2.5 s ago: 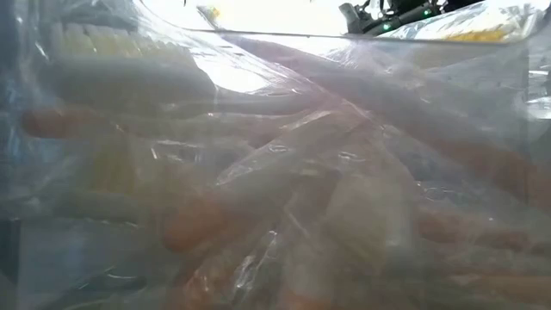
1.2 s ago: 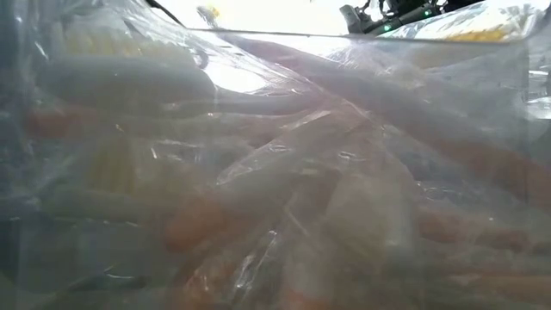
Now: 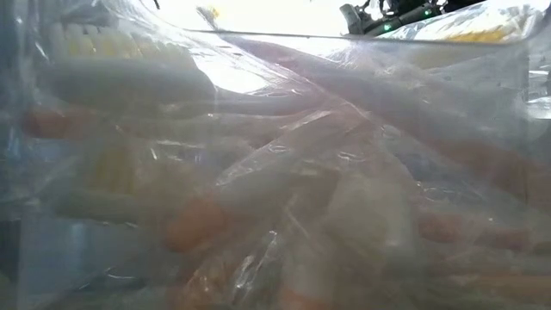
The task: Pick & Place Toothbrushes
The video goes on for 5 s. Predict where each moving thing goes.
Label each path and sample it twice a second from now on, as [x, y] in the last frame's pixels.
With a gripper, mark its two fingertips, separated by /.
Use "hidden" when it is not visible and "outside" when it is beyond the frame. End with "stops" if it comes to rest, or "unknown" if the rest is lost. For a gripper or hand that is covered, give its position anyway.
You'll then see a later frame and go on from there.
wrapped orange and white toothbrush: hidden hidden [151, 19] [174, 22] hidden [275, 17] [282, 19] stops
robot's left gripper: [30, 109]/[30, 109] [122, 41]/[122, 41] outside [186, 0]/[186, 0] [246, 9]/[246, 9] [276, 8]/[276, 8] [280, 14]/[280, 14] stops
robot's right gripper: [315, 72]/[319, 79] [315, 71]/[319, 77] [310, 54]/[313, 62] [303, 18]/[304, 28] outside outside outside outside outside outside outside

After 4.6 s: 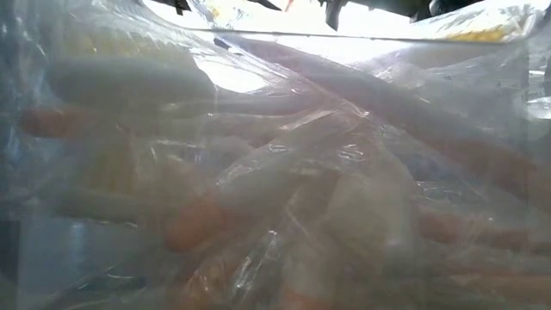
wrapped orange and white toothbrush: [283, 17] [284, 17] [284, 17] [288, 13] [301, 4] [313, 2] [316, 2] hidden hidden hidden [409, 9]
robot's left gripper: [279, 14]/[279, 14] [279, 17]/[280, 11] [278, 22]/[279, 11] [269, 23]/[270, 13] [228, 23]/[228, 14] [186, 23]/[184, 13] [176, 30]/[174, 21] [168, 53]/[166, 44] stops

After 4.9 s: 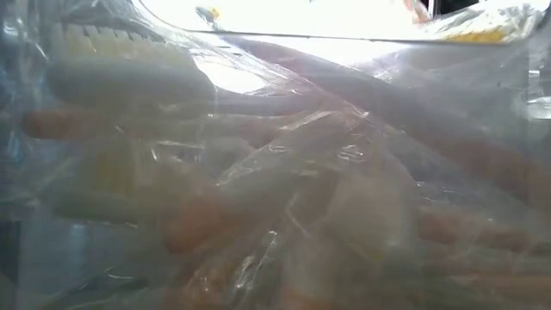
wrapped orange and white toothbrush: [413, 9] [390, 9] [400, 26] [397, 33] [401, 45] [405, 60] stops
clear plastic bin of toothbrushes: [275, 164] [276, 164] [312, 165] stops
robot's left gripper: [168, 53]/[166, 44] [168, 53]/[166, 44] [168, 53]/[166, 44] [168, 53]/[166, 44] [168, 54]/[167, 45] [168, 54]/[167, 45] [168, 54]/[167, 46] [163, 65]/[161, 57] [160, 69]/[159, 61] stops
robot's right gripper: outside outside [323, 8]/[323, 9] outside/[317, 18] outside/[320, 28] outside/[289, 10] [308, 16]/[316, 44] outside outside/[351, 8] outside/[340, 19] outside

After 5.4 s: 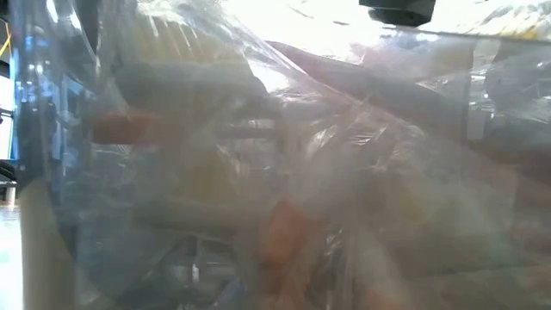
robot's left gripper: [159, 70]/[158, 61] [158, 70]/[159, 60] [159, 70]/[161, 59] [190, 42]/[190, 30] [199, 58]/[200, 46] [209, 54]/[209, 45] [193, 111]/[192, 106] [200, 143]/[193, 139] [197, 173]/[184, 171] [188, 204]/[172, 207] [190, 205]/[177, 208]
robot's right gripper: outside [341, 18]/[341, 18] outside [389, 11]/[389, 11] [391, 6]/[391, 7] [389, 17]/[389, 17] [379, 38]/[379, 38] [374, 46]/[374, 46] stops

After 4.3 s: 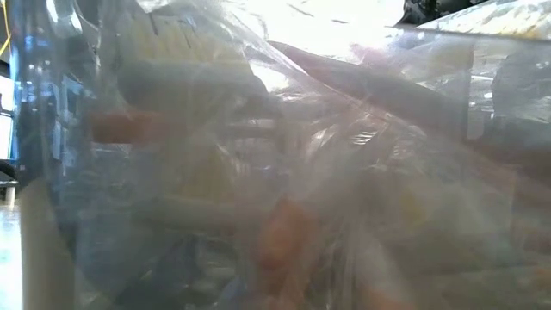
robot's left gripper: [189, 192]/[173, 193] [188, 205]/[173, 209] [187, 206]/[181, 207] [180, 194]/[179, 194] [213, 116]/[213, 115] [236, 34]/[236, 33] [237, 32]/[237, 31] [236, 33]/[236, 33] [235, 38]/[235, 38] [239, 53]/[239, 52] [239, 55]/[240, 54]
robot's right gripper: [374, 48]/[374, 48] [375, 46]/[375, 46] [375, 47]/[375, 47] [375, 46]/[375, 46] [376, 31]/[376, 31] [372, 22]/[372, 22] [349, 16]/[349, 16] [321, 7]/[320, 16] [290, 1]/[290, 23] outside/[269, 13] [267, 1]/[269, 22]

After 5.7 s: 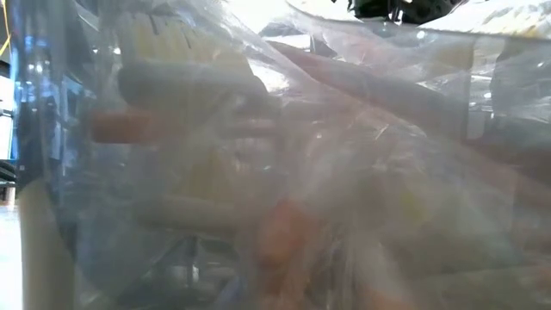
robot's left gripper: [240, 53]/[240, 53] [240, 52]/[240, 52] [240, 52]/[240, 52] [238, 59]/[241, 48] [238, 62]/[243, 41] [237, 65]/[242, 45] [236, 67]/[242, 50] stops
robot's right gripper: [266, 32]/[268, 53] [273, 4]/[273, 23] [274, 12]/[274, 14] [272, 17]/[272, 19] [276, 36]/[276, 38] [322, 66]/[322, 67] [350, 101]/[351, 102] [348, 131]/[349, 132] [350, 147]/[359, 150] [351, 135]/[362, 139] [326, 105]/[330, 110]

